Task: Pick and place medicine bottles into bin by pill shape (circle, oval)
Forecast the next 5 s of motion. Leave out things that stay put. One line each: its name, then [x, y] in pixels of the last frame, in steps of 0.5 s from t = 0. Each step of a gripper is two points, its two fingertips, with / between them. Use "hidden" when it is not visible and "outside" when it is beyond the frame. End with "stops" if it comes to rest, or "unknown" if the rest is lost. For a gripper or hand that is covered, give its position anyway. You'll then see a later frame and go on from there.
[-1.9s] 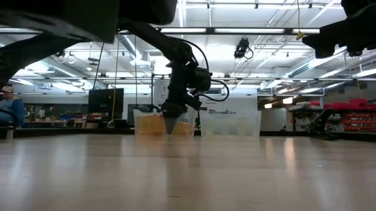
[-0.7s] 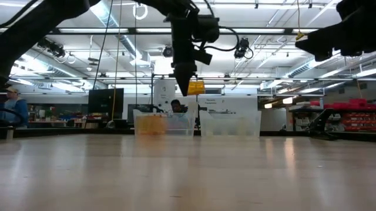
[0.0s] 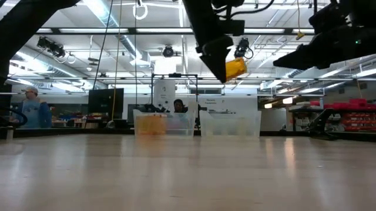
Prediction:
orange pill bottle with white cap: [233, 70] [241, 64] [249, 58] [255, 54] [255, 54] [254, 54] [258, 46] [264, 37] [269, 27] [273, 6] [273, 3]
robot's left gripper: [219, 79]/[223, 83] [234, 71]/[240, 73] [239, 68]/[246, 69] [242, 67]/[248, 68] [243, 66]/[248, 68] [242, 62]/[250, 64] [232, 55]/[238, 53] [219, 98]/[222, 101] [237, 71]/[244, 68] [248, 40]/[255, 32] [249, 29]/[259, 16]
robot's right gripper: [278, 62]/[273, 64] [272, 59]/[265, 62] [264, 50]/[257, 54] [261, 43]/[256, 47] [261, 48]/[257, 50] [261, 49]/[257, 51] [266, 47]/[262, 50] [270, 47]/[265, 50] [277, 26]/[270, 32] outside/[274, 7] outside/[275, 5]

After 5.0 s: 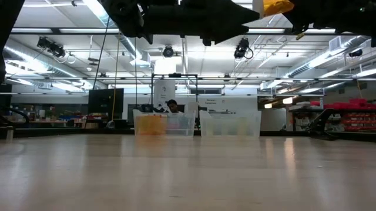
orange pill bottle with white cap: [273, 3] [274, 3] [274, 3] [273, 3] [273, 3] [274, 4] [271, 11] [265, 23] [256, 40] [247, 54] [232, 74]
robot's left gripper: [249, 29]/[259, 16] [251, 14]/outside [268, 17]/[281, 2] [267, 7]/outside [268, 4]/outside [267, 9]/outside [266, 14]/[274, 5] [260, 25]/[268, 18] [252, 41]/[259, 35] [243, 55]/[251, 51] [229, 75]/[236, 72]
robot's right gripper: outside/[275, 5] outside/[274, 4] outside/[274, 6] outside/[274, 4] outside/[274, 3] outside/[274, 4] outside/[272, 6] [283, 5]/[275, 15] [290, 6]/[280, 16] [303, 26]/[288, 36] [312, 46]/[293, 57]

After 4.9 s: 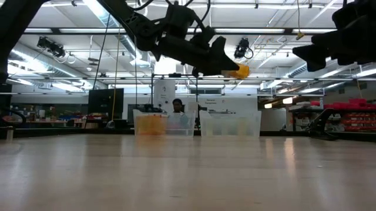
orange pill bottle with white cap: [236, 71] [218, 86] [202, 86] [186, 94] [188, 88] [195, 83] [194, 91] [182, 105] [179, 113] [178, 116] [177, 119]
robot's left gripper: [232, 72]/[239, 68] [215, 89]/[222, 86] [199, 90]/[206, 87] [182, 92]/[191, 89] [183, 93]/[192, 90] [190, 80]/[199, 75] [195, 92]/[204, 88] [175, 105]/[185, 102] [175, 115]/[185, 112] [177, 118]/[188, 116] [172, 120]/[182, 119]
robot's right gripper: [310, 42]/[292, 52] [315, 61]/[296, 71] stops

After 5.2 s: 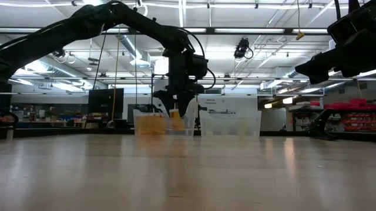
robot's left gripper: [172, 120]/[181, 119] [172, 119]/[181, 119] [168, 123]/[177, 123] [167, 125]/[176, 125] [167, 125]/[177, 125] [173, 117]/[186, 117] [180, 105]/[192, 103] [188, 76]/[194, 74] [190, 61]/[192, 60] [223, 43]/[225, 43] [241, 12]/[242, 12]

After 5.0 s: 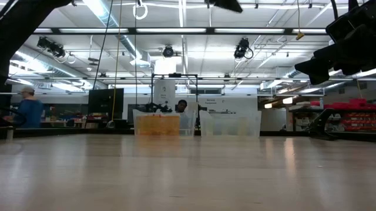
robot's left gripper: [241, 12]/[242, 12] outside outside outside outside outside outside outside outside outside outside

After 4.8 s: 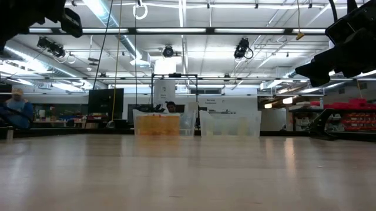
robot's left gripper: outside [90, 19]/[86, 15] [94, 55]/[90, 53] [94, 48]/[90, 47] [95, 44]/[91, 43] stops

